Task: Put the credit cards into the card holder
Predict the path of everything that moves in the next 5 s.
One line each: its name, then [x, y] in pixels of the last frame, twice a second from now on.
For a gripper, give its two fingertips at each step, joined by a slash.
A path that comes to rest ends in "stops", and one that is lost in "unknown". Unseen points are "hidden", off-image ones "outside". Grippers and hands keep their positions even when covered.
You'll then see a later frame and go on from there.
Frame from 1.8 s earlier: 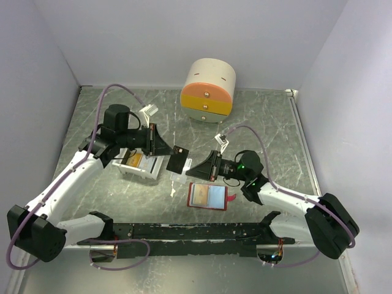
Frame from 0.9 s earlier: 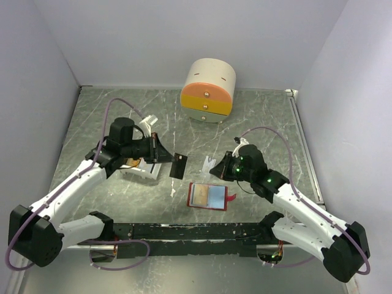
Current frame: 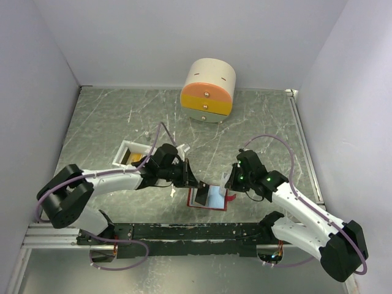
black credit card: [202, 194] [205, 195] [206, 196] [208, 196] [210, 196] [211, 196] stops
white credit card: [224, 184] [227, 185] [227, 186] [227, 188] [227, 188] [228, 189] [232, 191] stops
robot's left gripper: [200, 187]/[200, 187] [202, 189]/[202, 189] [203, 190]/[203, 190] [205, 190]/[205, 190] [207, 188]/[207, 188] [208, 190]/[208, 190] [211, 190]/[211, 190] [206, 189]/[211, 189] [210, 187]/[213, 187] [212, 189]/[215, 189] [209, 186]/[215, 187]
robot's right gripper: [226, 186]/[227, 186] [228, 187]/[229, 187] [229, 188]/[230, 188] [229, 190]/[230, 190] [229, 190]/[230, 190] [230, 190]/[231, 190] [234, 193]/[235, 193] stops

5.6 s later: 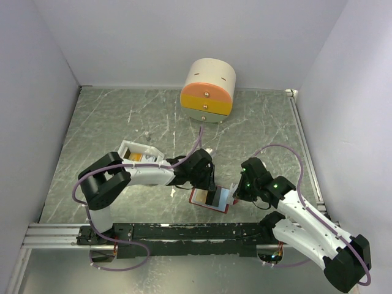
robot's left gripper: [210, 188]/[215, 189] [208, 187]/[213, 188] [211, 191]/[217, 192] [213, 185]/[217, 186] [217, 180]/[219, 180] [219, 184]/[220, 184] [222, 187]/[223, 188] [219, 185]/[220, 185] [218, 186]/[219, 186] [220, 188]/[222, 189] [207, 188]/[213, 189]

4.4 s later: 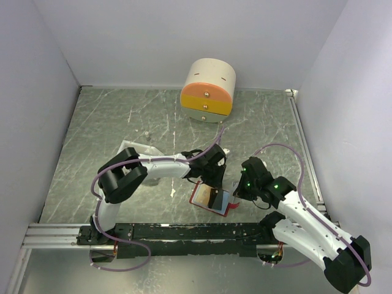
white credit card: [234, 192] [233, 192] [233, 192] [232, 192] [232, 192] [231, 191] [223, 186] [221, 185] [221, 185] stops
robot's left gripper: [220, 188]/[221, 189] [208, 187]/[214, 189] [207, 194]/[213, 195] [210, 196]/[215, 196] [213, 197]/[217, 197] [210, 187]/[215, 188] [188, 186]/[193, 187] [199, 188]/[204, 188] [201, 195]/[205, 195] [205, 194]/[207, 194] [207, 194]/[207, 194]
robot's right gripper: [234, 194]/[235, 194] [234, 193]/[235, 194] [234, 193]/[235, 194] [234, 193]/[235, 194] [234, 193]/[235, 194] [233, 193]/[234, 193] [227, 185]/[228, 186] [224, 183]/[225, 184] [225, 184]/[226, 185] stops

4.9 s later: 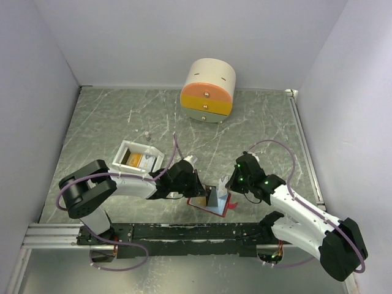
black credit card: [211, 196] [211, 194] [209, 193] [208, 196] [210, 198] [213, 199] [216, 200] [217, 201] [218, 201] stops
white credit card: [223, 186] [226, 192] [229, 195] [229, 194] [229, 194] [229, 194] [230, 193] [233, 189] [235, 189] [233, 188] [223, 194]
robot's left gripper: [207, 194]/[207, 194] [207, 193]/[207, 193] [207, 190]/[207, 190] [204, 193]/[204, 193] [205, 195]/[205, 195] [210, 196]/[210, 196] [212, 198]/[214, 198] [210, 192]/[215, 192] [212, 196]/[217, 197] [213, 195]/[218, 196] [199, 185]/[203, 185]
robot's right gripper: [227, 185]/[227, 186] [231, 187]/[232, 187] [232, 194]/[233, 194] [232, 194]/[233, 194] [232, 194]/[233, 194] [232, 194]/[233, 194] [233, 193]/[234, 193] [236, 187]/[237, 187] [237, 187]/[238, 188] [236, 187]/[237, 187] [224, 193]/[225, 194]

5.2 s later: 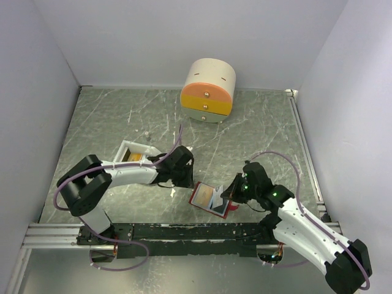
robot's left gripper: [192, 187]/[194, 187] [189, 192]/[189, 192] [192, 196]/[192, 196] [192, 196]/[192, 196] [192, 196]/[192, 196] [193, 197]/[193, 198] [193, 198]/[193, 198] [193, 198]/[193, 198] [193, 198]/[193, 198] [193, 192]/[193, 193] [195, 199]/[195, 199]

